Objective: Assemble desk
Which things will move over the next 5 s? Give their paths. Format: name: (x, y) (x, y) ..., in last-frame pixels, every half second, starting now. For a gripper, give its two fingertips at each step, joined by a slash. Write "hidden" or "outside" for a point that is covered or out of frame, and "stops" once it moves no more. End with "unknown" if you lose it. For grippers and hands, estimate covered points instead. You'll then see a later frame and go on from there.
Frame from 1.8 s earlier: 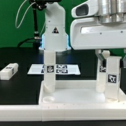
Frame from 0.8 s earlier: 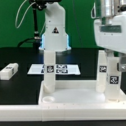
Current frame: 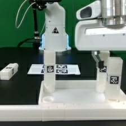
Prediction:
gripper: (101, 68)/outside (107, 69)/(119, 70) (109, 68)/(115, 71) (114, 68)/(115, 72) (108, 69)/outside (102, 71)/outside (107, 71)/(120, 72) (108, 70)/(115, 73) (109, 69)/(112, 73) (114, 65)/outside (107, 65)/outside

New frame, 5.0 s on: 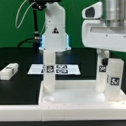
gripper: (107, 65)/outside (107, 69)/outside (111, 69)/(121, 71) (117, 70)/(119, 74) (114, 70)/(125, 76) (109, 70)/outside (101, 72)/(124, 73) (105, 72)/(116, 73) (108, 71)/(113, 74) (111, 71)/(111, 75) (106, 65)/(107, 73)

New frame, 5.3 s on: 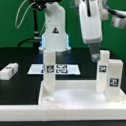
gripper: (97, 55)/(97, 60) (96, 56)/(96, 61) (58, 41)/(66, 40) (51, 42)/(66, 39) outside/(17, 52) (1, 61)/(21, 59) outside/(13, 68) outside/(13, 68) outside/(13, 70) outside/(12, 74) (1, 74)/(8, 74)

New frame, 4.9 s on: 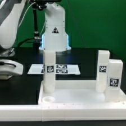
white desk leg: (8, 71) (8, 71) (9, 61) (8, 57) (6, 51) (21, 45) (37, 50) (43, 58) (46, 64) (47, 66) (48, 70)
gripper: (1, 74)/(8, 74) (1, 74)/(8, 74) (1, 63)/(9, 62) (1, 52)/(10, 51) outside/(3, 41) (17, 23)/(29, 23) (27, 31)/(39, 30) (41, 43)/(54, 43) (41, 47)/(54, 47) (38, 43)/(50, 44) (43, 53)/(55, 54)

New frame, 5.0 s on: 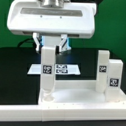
white desk leg: (114, 81) (114, 81) (113, 81) (111, 80) (111, 80) (111, 80) (111, 80) (111, 80) (111, 80) (113, 80) (114, 81)
white desk leg: (48, 70) (50, 75) (50, 77) (48, 79) (47, 79) (46, 79) (44, 79) (43, 79) (45, 79) stops
white desk top: (82, 94) (82, 94) (81, 94) (80, 94) (80, 94) (80, 94) (80, 94) (80, 94) (80, 94) (81, 94) (83, 94)
gripper: (43, 53)/(55, 54) (45, 57)/(57, 58) (45, 61)/(58, 62) (44, 63)/(56, 64) (36, 63)/(63, 65) (36, 63)/(64, 66) (24, 56)/(53, 56) (32, 61)/(60, 58) (32, 70)/(60, 68) (40, 69)/(51, 69) (39, 69)/(46, 71)

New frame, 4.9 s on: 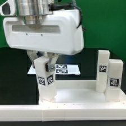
gripper: (39, 69)/(47, 71) (42, 68)/(44, 70) (40, 64)/(55, 69) (34, 66)/(59, 68) (33, 69)/(60, 68) (41, 68)/(52, 69) (46, 67)/(50, 70) (45, 67)/(48, 71) (38, 68)/(59, 71) (33, 71)/(61, 70) (39, 71)/(54, 70)

